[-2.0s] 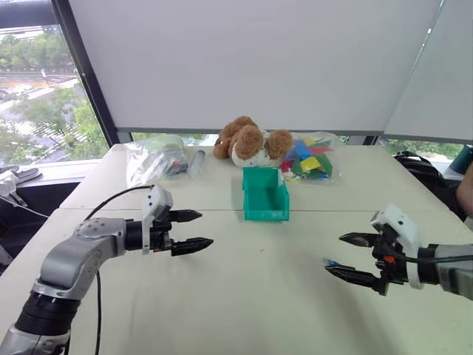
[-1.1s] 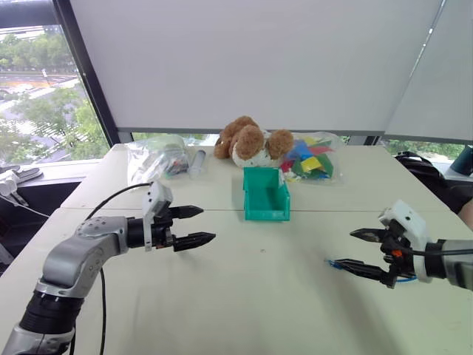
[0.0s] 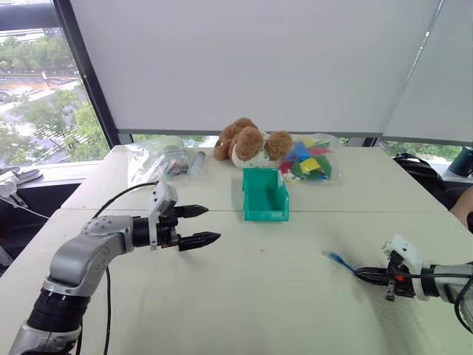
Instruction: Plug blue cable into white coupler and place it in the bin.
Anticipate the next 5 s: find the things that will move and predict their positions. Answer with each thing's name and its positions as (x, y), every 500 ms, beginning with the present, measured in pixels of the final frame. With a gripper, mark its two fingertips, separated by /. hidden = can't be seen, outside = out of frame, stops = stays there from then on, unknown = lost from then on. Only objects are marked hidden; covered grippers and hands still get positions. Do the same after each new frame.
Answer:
blue network cable: (367, 277) (316, 265) (293, 272) (270, 280) (271, 280) (283, 234) (289, 205) (293, 196) (296, 189) (301, 175) (280, 177)
left gripper: (209, 209)/(221, 234) (211, 209)/(222, 235) (223, 234)/(228, 264) (235, 259)/(233, 293) (232, 268)/(231, 282) (239, 237)/(239, 243) (246, 214)/(246, 220) (246, 213)/(246, 219) (246, 212)/(246, 218) (223, 210)/(231, 236) (161, 217)/(177, 243)
right gripper: (355, 270)/(353, 274) (301, 257)/(299, 261) (291, 255)/(289, 275) (281, 252)/(279, 289) (282, 253)/(277, 291) (289, 247)/(278, 278) (250, 216)/(246, 220) (249, 211)/(245, 213) (251, 207)/(247, 210) (250, 197)/(247, 199) (234, 213)/(231, 216)

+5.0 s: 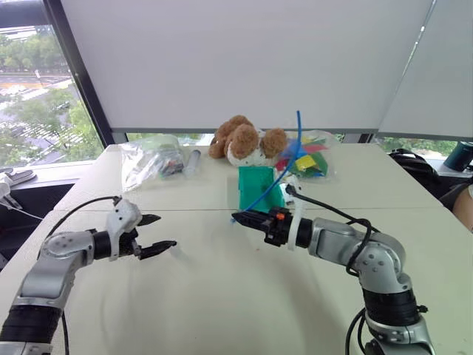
blue network cable: (280, 177) (282, 179) (286, 177) (277, 188) (257, 206) (247, 218) (241, 223) (231, 229) (227, 231) (224, 233) (221, 237)
white coupler: (174, 248) (174, 248) (176, 250) (211, 261) (246, 271) (248, 271) (247, 271) (243, 272) (238, 275) (234, 277) (231, 278)
left gripper: (161, 217)/(177, 243) (169, 234)/(186, 254) (182, 244)/(189, 252) (222, 259)/(225, 267) (259, 272)/(259, 282) (262, 271)/(262, 282) (261, 272)/(261, 282) (257, 273)/(257, 282) (253, 275)/(253, 285) (249, 277)/(249, 287) (247, 277)/(247, 287)
right gripper: (234, 213)/(231, 216) (236, 214)/(234, 217) (239, 213)/(237, 215) (246, 232)/(244, 235) (246, 253)/(245, 258) (242, 259)/(240, 264) (243, 261)/(242, 266) (236, 262)/(236, 268) (232, 265)/(231, 270) (227, 268)/(227, 273) (224, 269)/(225, 274)

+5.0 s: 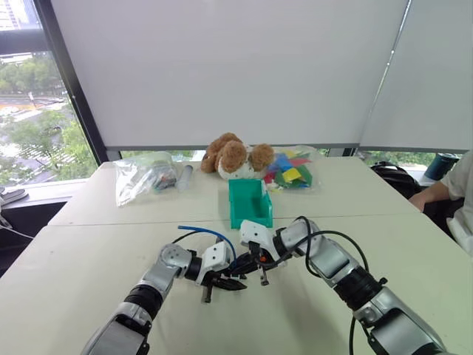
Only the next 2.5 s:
blue network cable: (221, 237) (220, 242) (222, 239) (227, 231) (239, 207) (260, 153)
white coupler: (231, 278) (231, 280) (234, 279) (238, 277) (242, 256) (252, 203)
left gripper: (247, 277)/(247, 287) (246, 280)/(246, 289) (249, 279)/(249, 288) (250, 268)/(251, 288) (236, 247)/(241, 277) (209, 225)/(223, 248)
right gripper: (224, 269)/(225, 274) (224, 271)/(225, 276) (227, 270)/(227, 275) (233, 266)/(233, 271) (239, 242)/(239, 247) (251, 192)/(249, 196)

